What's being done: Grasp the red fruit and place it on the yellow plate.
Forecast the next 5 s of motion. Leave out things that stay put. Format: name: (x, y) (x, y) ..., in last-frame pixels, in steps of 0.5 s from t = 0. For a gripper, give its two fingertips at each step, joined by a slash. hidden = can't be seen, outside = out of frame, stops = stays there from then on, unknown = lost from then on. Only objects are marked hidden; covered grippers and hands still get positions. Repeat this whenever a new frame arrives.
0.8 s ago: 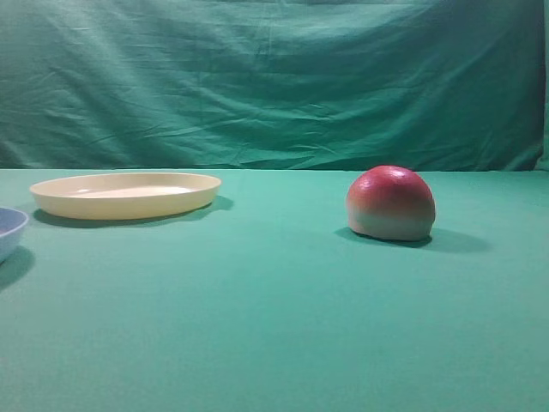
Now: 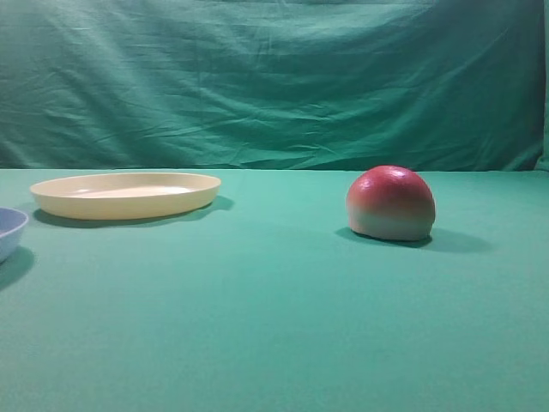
red fruit: (391, 203) (391, 203) (391, 203) (391, 203) (391, 203) (391, 203) (388, 199) (377, 179) (366, 160) (288, 150) (180, 145)
black robot gripper: outside outside outside outside outside outside (390, 71)/(462, 78) (370, 118)/(433, 116) (349, 166)/(405, 153) (267, 176)/(320, 162) (157, 168)/(210, 158)

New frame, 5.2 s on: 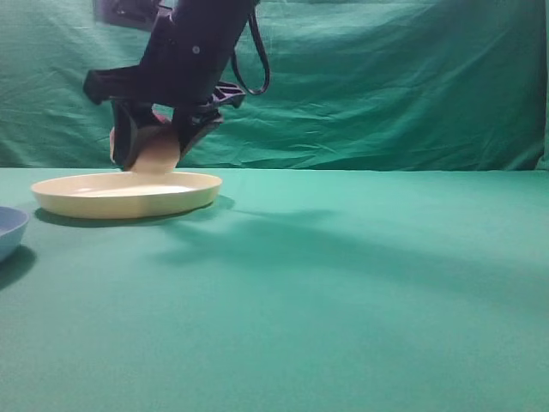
red fruit: (145, 143) (139, 161) (134, 179) stops

